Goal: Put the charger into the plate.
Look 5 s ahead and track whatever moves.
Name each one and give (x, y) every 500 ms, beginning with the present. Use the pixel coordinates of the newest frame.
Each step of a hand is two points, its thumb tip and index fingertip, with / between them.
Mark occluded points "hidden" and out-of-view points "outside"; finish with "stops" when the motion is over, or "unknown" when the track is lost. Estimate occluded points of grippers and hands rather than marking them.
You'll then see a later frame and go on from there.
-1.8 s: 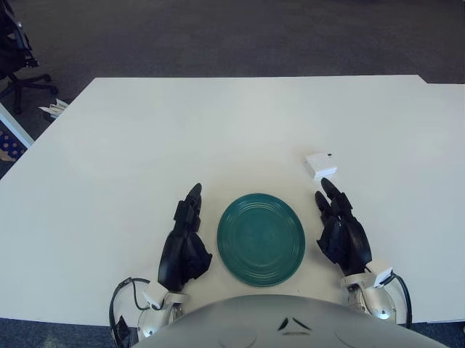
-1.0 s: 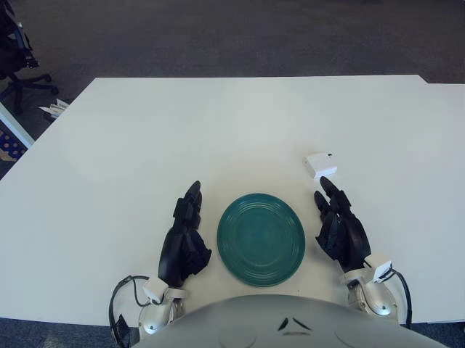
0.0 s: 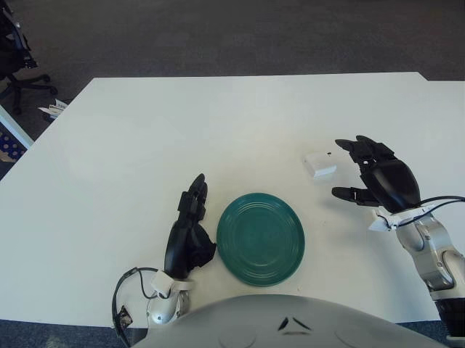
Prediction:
left robot hand: (195, 225)/(203, 175) (195, 225)/(202, 175) (195, 225)/(202, 175) (195, 225)/(202, 175) (195, 225)/(202, 175) (194, 224)/(202, 174) (197, 222)/(205, 174) (199, 219)/(208, 175) stops
right robot hand: (333, 191)/(336, 141) (329, 183)/(329, 136) (326, 175)/(322, 131) (320, 173)/(314, 132) (314, 173)/(307, 132) (310, 176)/(304, 138) (308, 180)/(303, 143) (307, 179)/(303, 144) (307, 175)/(303, 142) (309, 173)/(304, 141) (313, 174)/(304, 143)

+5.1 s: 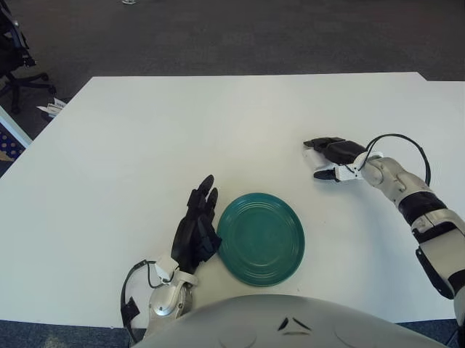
left robot hand: (202, 217)/(212, 175) (204, 216)/(215, 177) (205, 215)/(216, 178) (206, 215)/(217, 178) (204, 214)/(215, 178) (200, 213)/(211, 177) (193, 211)/(206, 175) stops
right robot hand: (314, 175)/(304, 143) (318, 175)/(304, 145) (320, 175)/(304, 146) (319, 175)/(309, 150) (316, 172)/(309, 151) (318, 174)/(308, 151) stops

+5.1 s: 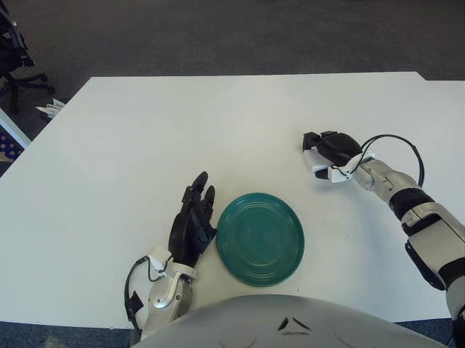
white charger: (319, 159) (321, 157) (322, 141) (315, 135) (306, 142) (295, 155) (284, 174) (274, 193) (270, 209) (270, 216) (270, 218)
left robot hand: (193, 208)/(206, 173) (193, 209)/(206, 171) (193, 207)/(204, 170) (195, 208)/(204, 170) (195, 208)/(204, 170) (195, 208)/(205, 170) (194, 209)/(207, 170) (193, 210)/(208, 170) (195, 209)/(216, 171) stops
right robot hand: (315, 174)/(304, 151) (318, 172)/(307, 149) (318, 159)/(307, 133) (309, 152)/(300, 125) (302, 161)/(290, 133) (293, 176)/(276, 146) (287, 196)/(263, 166) (280, 215)/(249, 185) (280, 232)/(244, 201) (282, 239)/(243, 209) (283, 241)/(243, 211)

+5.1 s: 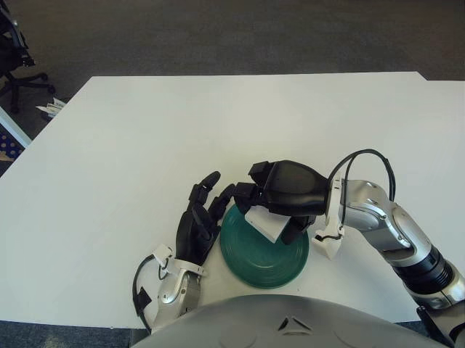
white charger: (270, 218) (265, 227) (260, 235) (269, 254) (275, 250) stops
left robot hand: (195, 204)/(219, 173) (193, 208)/(218, 173) (190, 212)/(218, 173) (186, 214)/(216, 172) (181, 215)/(212, 170) (190, 216)/(213, 172) (200, 217)/(215, 174) (201, 217)/(206, 173) (199, 217)/(200, 173) (195, 215)/(200, 173) (191, 213)/(199, 172)
right robot hand: (283, 241)/(243, 212) (278, 247)/(238, 211) (272, 252)/(233, 210) (273, 254)/(218, 200) (274, 253)/(215, 194) (276, 243)/(222, 183) (283, 224)/(238, 163) (313, 193)/(287, 140) (343, 187)/(326, 154) (352, 187)/(334, 166) (337, 193)/(323, 171)

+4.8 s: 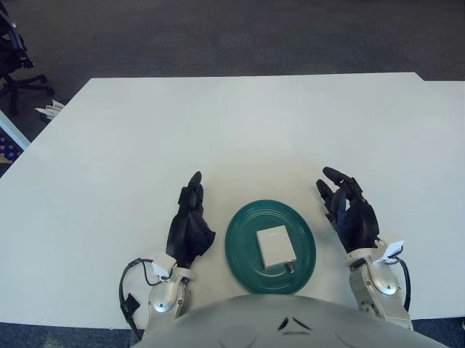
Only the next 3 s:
right robot hand: (341, 191)/(323, 170) (332, 195)/(322, 173) stops

